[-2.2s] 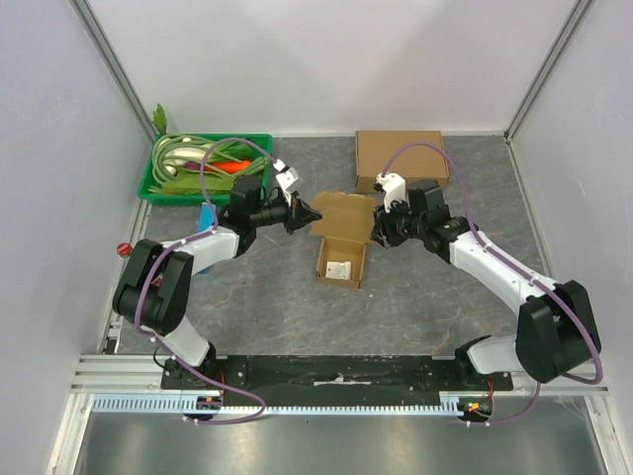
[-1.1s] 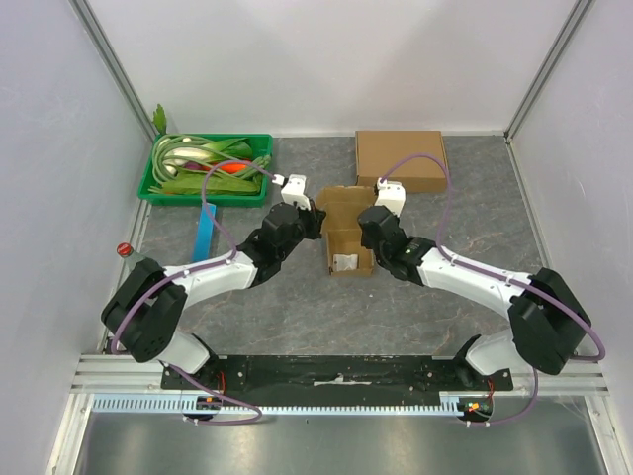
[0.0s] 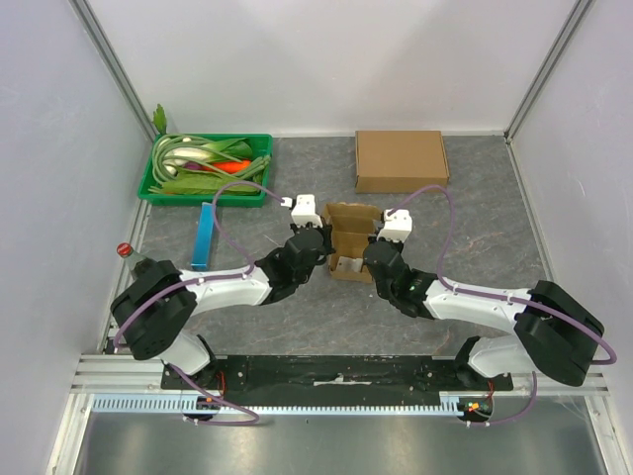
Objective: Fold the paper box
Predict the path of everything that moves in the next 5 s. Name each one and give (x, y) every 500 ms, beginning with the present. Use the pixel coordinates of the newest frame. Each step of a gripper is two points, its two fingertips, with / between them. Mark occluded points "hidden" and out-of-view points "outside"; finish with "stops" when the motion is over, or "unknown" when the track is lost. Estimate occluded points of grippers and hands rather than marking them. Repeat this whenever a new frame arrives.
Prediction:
small brown paper box: (352, 241) (356, 244) (357, 247) (355, 251) (355, 254) (350, 265) (339, 288) (345, 283) (347, 288) stops
small white packet: (349, 265) (351, 261) hidden (362, 260) (360, 261) (358, 262) hidden hidden hidden hidden hidden
robot's left gripper: (329, 225)/(329, 225) (335, 230)/(335, 230) (335, 237)/(335, 237) (335, 240)/(335, 240) (334, 240)/(334, 240) (316, 248)/(331, 250) (286, 237)/(297, 238) (327, 275)/(329, 275) (327, 278)/(330, 279) (313, 253)/(327, 255) (313, 272)/(327, 271)
robot's right gripper: (374, 237)/(374, 237) (376, 242)/(376, 242) (368, 245)/(384, 245) (370, 237)/(402, 231) (350, 234)/(363, 219) (350, 242)/(350, 242) (326, 291)/(328, 286) (328, 311)/(337, 296) (355, 268)/(360, 267) (358, 265)/(372, 262) (372, 278)/(377, 278)

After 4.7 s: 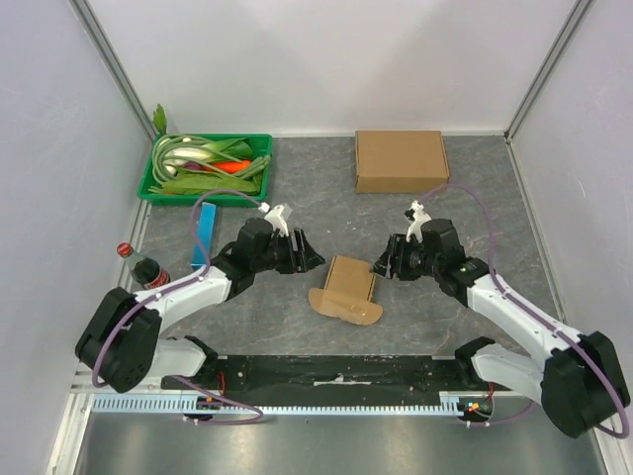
small brown paper box: (348, 290) (354, 292) (360, 294) (357, 290) (339, 275) (323, 265) (322, 267) (322, 264) (327, 264) (336, 273) (347, 288)
robot's left gripper: (308, 261)/(323, 261) (317, 277)/(335, 274) (326, 279)/(343, 276) (341, 285)/(351, 280) (311, 269)/(318, 255) (301, 278)/(302, 259) (301, 276)/(301, 257) (300, 272)/(299, 252) (276, 267)/(289, 257) (276, 265)/(290, 263) (296, 276)/(308, 280)
robot's right gripper: (370, 269)/(383, 269) (375, 277)/(376, 277) (382, 276)/(382, 276) (379, 276)/(384, 277) (315, 289)/(330, 256) (323, 294)/(333, 260) (319, 293)/(328, 258) (316, 281)/(322, 258) (331, 278)/(337, 256) (346, 298)/(351, 279) (348, 308)/(356, 280)

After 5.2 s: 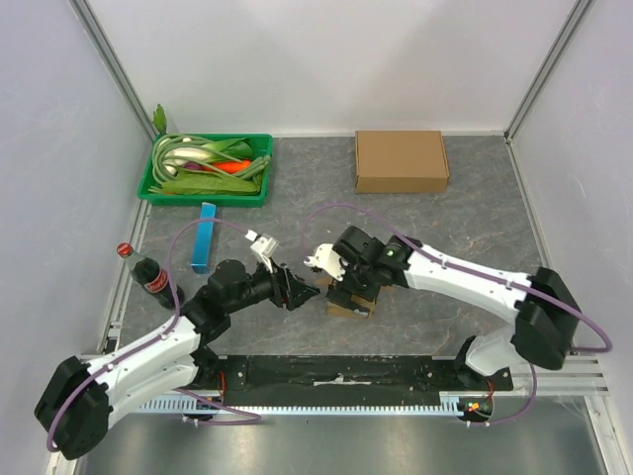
small brown paper box: (352, 296) (350, 295) (348, 295) (345, 294) (344, 293) stops
robot's left gripper: (304, 280)/(318, 288) (318, 271)/(331, 287) (321, 270)/(329, 280) (320, 273)/(323, 276) (311, 268)/(319, 277) (311, 263)/(318, 270) (314, 265)/(319, 272) (315, 259)/(320, 265) (324, 261)/(324, 261) (325, 264)/(325, 264) (324, 267)/(324, 267)
robot's right gripper: (354, 310)/(363, 280) (356, 303)/(367, 275) (353, 302)/(363, 276) (351, 300)/(361, 277) stops

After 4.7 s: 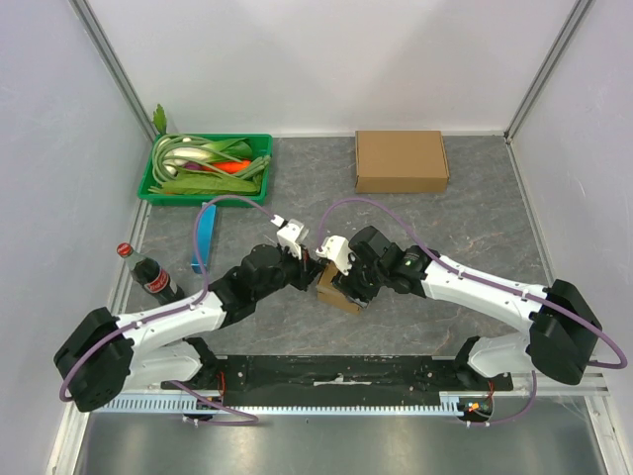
robot's left gripper: (324, 266)/(324, 266) (324, 271)/(324, 271) (323, 273)/(323, 273) (322, 274)/(322, 274) (323, 276)/(323, 276) (324, 278)/(324, 278) stops
robot's right gripper: (348, 298)/(355, 281) (348, 298)/(355, 281) (347, 291)/(370, 273) (368, 288)/(372, 286) (372, 290)/(372, 290) (368, 289)/(368, 289) (367, 290)/(367, 290) (372, 292)/(372, 292) (367, 299)/(372, 298) (340, 255)/(365, 251) (336, 278)/(345, 268)

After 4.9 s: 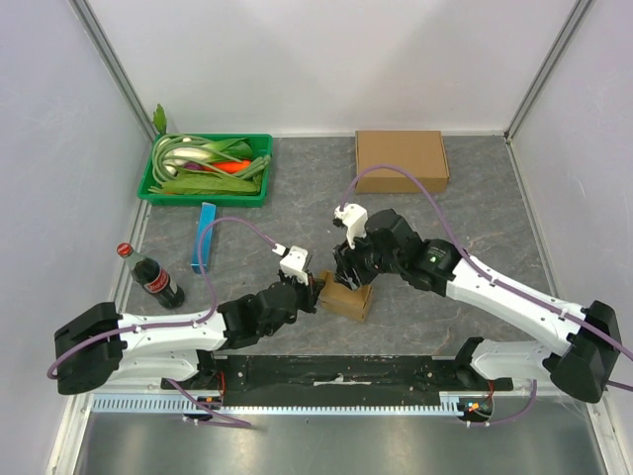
small brown paper box: (346, 297) (346, 300) (344, 303) (345, 304) (348, 305) (350, 311) (349, 310) (349, 310) (352, 306) (358, 260) (369, 215)
robot's left gripper: (324, 281)/(324, 281) (325, 282)/(325, 282) (305, 291)/(318, 297) (308, 272)/(311, 272) (336, 287)/(337, 287) (342, 297)/(342, 297) (337, 302)/(337, 302) (336, 278)/(345, 282) (328, 309)/(334, 309) (341, 257)/(345, 258) (353, 231)/(357, 232)
robot's right gripper: (334, 277)/(346, 264) (333, 283)/(336, 278) (332, 286)/(332, 286) (329, 300)/(335, 290) (330, 299)/(341, 291) (343, 310)/(348, 306) (353, 312)/(365, 308) (368, 311)/(389, 310) (367, 309)/(374, 308) (371, 244)/(378, 242) (385, 242)/(391, 240)

